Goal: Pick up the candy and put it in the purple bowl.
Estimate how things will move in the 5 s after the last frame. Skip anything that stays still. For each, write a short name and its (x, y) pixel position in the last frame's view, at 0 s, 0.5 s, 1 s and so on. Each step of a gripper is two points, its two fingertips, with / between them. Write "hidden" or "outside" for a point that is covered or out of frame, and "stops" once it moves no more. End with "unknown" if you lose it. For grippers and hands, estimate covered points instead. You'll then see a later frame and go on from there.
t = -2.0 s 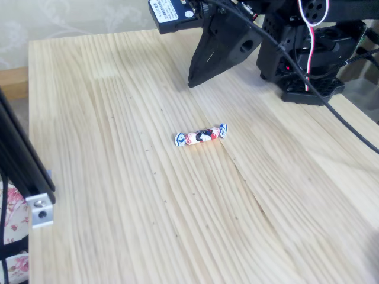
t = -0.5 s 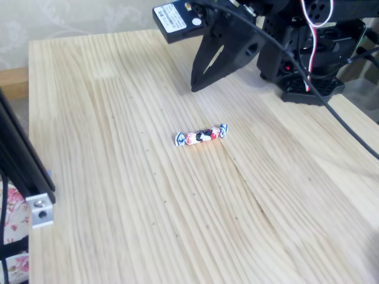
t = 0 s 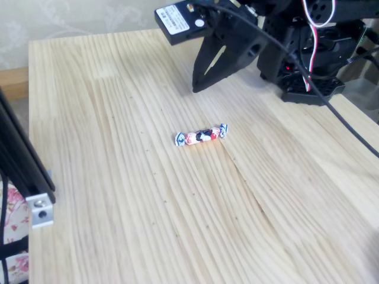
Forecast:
black robot gripper: (195, 92)/(194, 88) (199, 93)/(197, 88) (202, 93)/(200, 89) (201, 78)/(199, 74) (212, 82)/(210, 77) (219, 98)/(216, 92) (217, 119)/(212, 111) (219, 123)/(209, 107) (220, 127)/(205, 106) (215, 136)/(201, 113) (210, 144)/(197, 120)

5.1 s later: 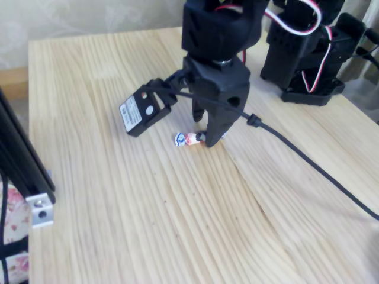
wrapped candy: (201, 135) (201, 133) (201, 131) (228, 100) (262, 63) hidden hidden hidden hidden hidden hidden
black robot gripper: (209, 146)/(197, 121) (206, 144)/(197, 123) (204, 141)/(197, 126) (235, 112)/(227, 99) (274, 75)/(264, 66) outside outside outside outside outside outside

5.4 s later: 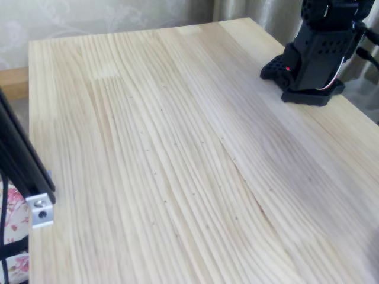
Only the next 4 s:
black robot gripper: outside outside outside (216, 96)/(212, 90) (200, 90)/(197, 85) (185, 85)/(184, 81) (192, 88)/(191, 84) (194, 92)/(193, 88) (194, 94)/(193, 90)

